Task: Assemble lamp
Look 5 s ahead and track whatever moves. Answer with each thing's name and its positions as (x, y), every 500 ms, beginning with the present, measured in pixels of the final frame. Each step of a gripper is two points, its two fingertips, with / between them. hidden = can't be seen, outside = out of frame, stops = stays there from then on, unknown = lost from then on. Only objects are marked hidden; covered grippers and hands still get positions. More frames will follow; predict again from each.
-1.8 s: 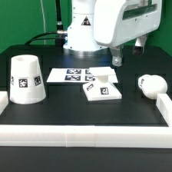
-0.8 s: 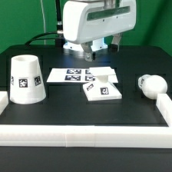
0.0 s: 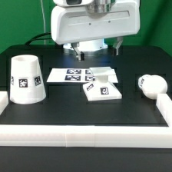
white square lamp base: (102, 86) (102, 86) (102, 86) (102, 86) (102, 86) (103, 88) (116, 99) (134, 109) (146, 116) (148, 116) (148, 116)
gripper: (83, 60)/(110, 55) (85, 61)/(114, 59) (85, 69)/(114, 67) (87, 75)/(115, 73) (90, 75)/(111, 73) (91, 76)/(112, 74) (101, 87)/(125, 84) (124, 97)/(150, 95) (133, 106)/(161, 103) (132, 106)/(168, 103) (124, 85)/(158, 82)

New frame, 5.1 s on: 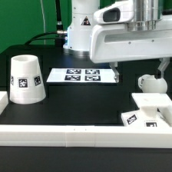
white lamp bulb: (153, 86) (153, 86) (153, 86) (153, 86) (153, 86) (153, 86) (153, 86) (153, 86) (152, 85) (150, 66) (150, 57)
gripper: (122, 81)/(155, 78) (136, 76)/(168, 74) (142, 79)/outside (145, 77)/outside (143, 75)/(170, 73) (141, 78)/(169, 77) (140, 87)/(167, 86) (138, 92)/(165, 91) (141, 92)/(163, 91) (137, 74)/(160, 70) (137, 65)/(162, 60)

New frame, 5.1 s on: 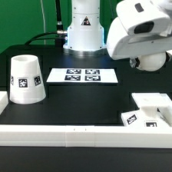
white lamp bulb: (150, 58) (153, 44) (153, 50) (155, 53) (158, 55) (158, 61) (155, 69) (155, 74) (152, 74) stops
gripper: (138, 65)/(163, 61) (139, 52)/(166, 47) (140, 53)/(168, 50) (140, 53)/(169, 51) (143, 52)/outside (143, 59)/outside (142, 68)/(170, 65) (142, 73)/(170, 71) (139, 73)/outside (139, 65)/outside (138, 57)/outside

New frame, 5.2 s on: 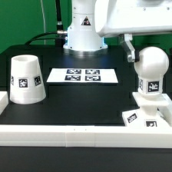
white lamp bulb: (152, 74) (152, 74) (152, 74) (152, 74) (152, 74) (153, 75) (154, 75) (154, 76) (155, 76) stops
gripper: (137, 62)/(170, 58) (138, 65)/outside (136, 70)/(170, 64) (139, 69)/(167, 64) (137, 68)/(170, 65) (136, 67)/(169, 69) (141, 66)/(167, 71) (141, 66)/(169, 72) (137, 68)/outside (135, 70)/outside (141, 71)/outside

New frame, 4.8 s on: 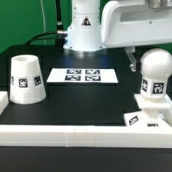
white lamp bulb: (156, 76) (155, 76) (155, 76) (155, 76) (155, 77) (155, 77) (155, 77) (154, 77) (152, 77) stops
gripper: (141, 70)/outside (142, 72)/outside (150, 73)/(164, 65) (159, 76)/(153, 67) (160, 75)/(150, 68) (155, 75)/(153, 69) (146, 75)/(159, 69) (141, 75)/(164, 70) (134, 73)/(167, 73) (135, 72)/(168, 75) (137, 72)/(166, 76)

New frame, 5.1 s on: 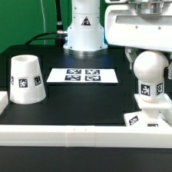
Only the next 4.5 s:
white lamp bulb: (151, 77) (155, 78) stops
gripper: (138, 71)/(166, 77) (137, 72)/(170, 77) (137, 74)/outside (136, 76)/outside (140, 77)/(167, 72) (144, 78)/(158, 70) (154, 80)/(149, 71) (168, 82)/(150, 73) (165, 81)/(151, 74) (156, 81)/(157, 74)

